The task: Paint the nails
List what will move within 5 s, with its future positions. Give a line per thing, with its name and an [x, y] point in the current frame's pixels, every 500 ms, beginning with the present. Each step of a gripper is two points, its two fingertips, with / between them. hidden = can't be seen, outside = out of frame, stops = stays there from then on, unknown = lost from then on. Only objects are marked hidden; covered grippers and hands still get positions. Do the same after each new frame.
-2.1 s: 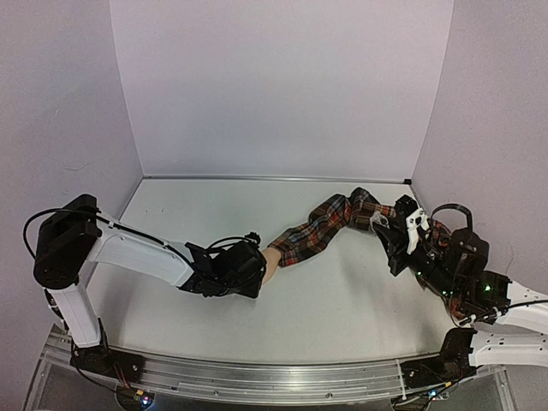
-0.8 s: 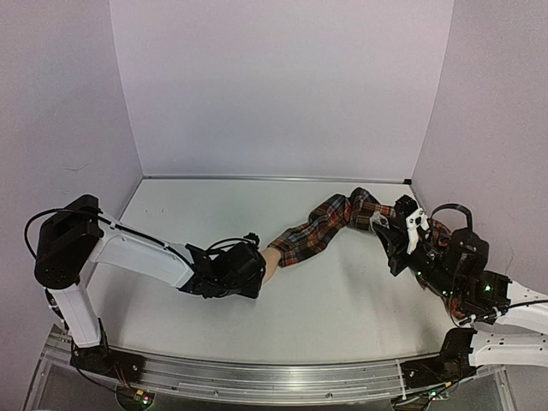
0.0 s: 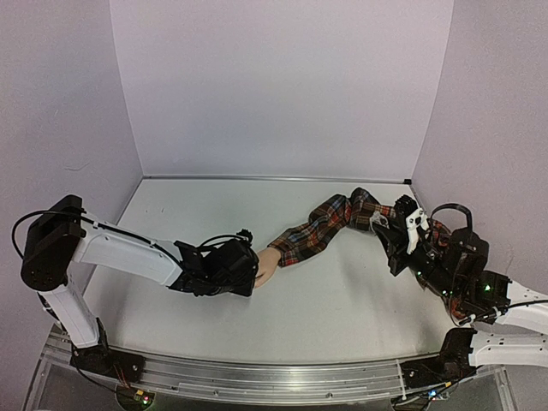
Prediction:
clear nail polish bottle: [378, 223] [378, 223] [378, 223] [378, 223] [378, 223] [378, 223] [378, 223] [378, 223] [372, 223] [346, 227] [281, 239]
white nail polish brush cap: hidden hidden hidden hidden hidden hidden hidden hidden hidden [240, 229] [255, 217]
left gripper: [249, 271]/[246, 268] [255, 268]/[252, 265] [256, 269]/[253, 266] [256, 269]/[253, 267] [256, 271]/[253, 268] [257, 271]/[253, 269] [255, 274]/[251, 272] [251, 270]/[247, 267] [248, 255]/[245, 252] [245, 225]/[244, 221] [258, 212]/[258, 206]
right gripper: [372, 224]/[382, 218] [372, 224]/[382, 218] [372, 224]/[382, 218] [372, 224]/[382, 218] [372, 224]/[382, 218] [372, 224]/[382, 218] [372, 224]/[382, 218] [372, 224]/[382, 218] [367, 225]/[376, 218] [340, 230]/[349, 221] [277, 242]/[283, 232]

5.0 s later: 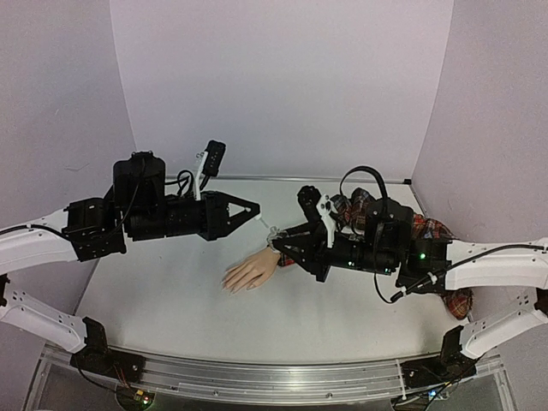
clear nail polish bottle: [277, 240] [261, 230] [262, 224] [260, 221] [258, 222] [259, 220] [259, 221] [258, 222] [262, 222] [266, 225] [261, 236]
white nail polish brush cap: [256, 216] [253, 213] [242, 201] [237, 195] [243, 201] [237, 195] [243, 201] [250, 207] [256, 209] [260, 212] [259, 214]
left gripper: [259, 211]/[259, 205] [258, 208]/[257, 203] [245, 196]/[244, 191] [240, 190]/[238, 185] [246, 196]/[244, 191] [240, 190]/[238, 185] [246, 196]/[244, 191] [253, 203]/[252, 198] [261, 207]/[260, 202] [265, 210]/[265, 205] [266, 221]/[269, 210]
right gripper: [272, 243]/[278, 233] [257, 235]/[265, 225] [257, 228]/[265, 217] [255, 224]/[263, 214] [253, 225]/[261, 215] [253, 223]/[262, 213] [253, 224]/[262, 214] [253, 225]/[261, 215] [257, 224]/[265, 214] [261, 228]/[268, 217] [258, 236]/[264, 223]

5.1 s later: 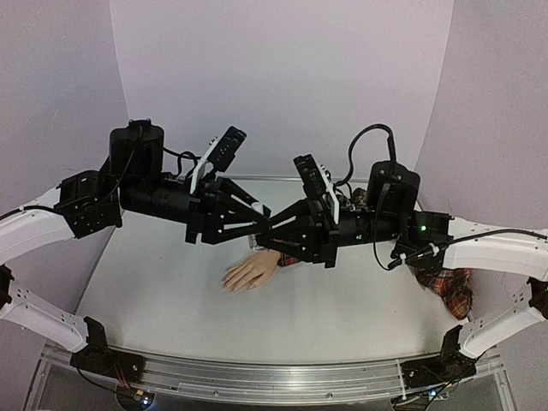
clear nail polish bottle: [259, 240] [263, 224] [268, 206] [266, 202] [264, 210] [262, 219] [262, 230] [267, 203] [267, 192] [265, 193] [261, 200]
white nail polish brush cap: [258, 215] [262, 203] [266, 188] [262, 186] [260, 194] [259, 202] [259, 207] [263, 184] [263, 175] [260, 177] [256, 184]
left gripper: [266, 224]/[270, 212] [264, 206]/[265, 197] [262, 185]/[260, 181] [270, 183]/[266, 178] [268, 192]/[267, 187] [267, 201]/[267, 196] [265, 213]/[267, 202] [266, 188]/[265, 181] [267, 177]/[264, 172] [268, 174]/[263, 170] [266, 183]/[263, 179]
right gripper: [256, 239]/[262, 225] [259, 224]/[266, 213] [262, 207]/[271, 199] [259, 202]/[270, 195] [259, 211]/[267, 202] [258, 220]/[265, 209] [260, 230]/[267, 216] [261, 202]/[270, 193] [260, 191]/[270, 184] [256, 191]/[267, 184] [254, 200]/[264, 191]

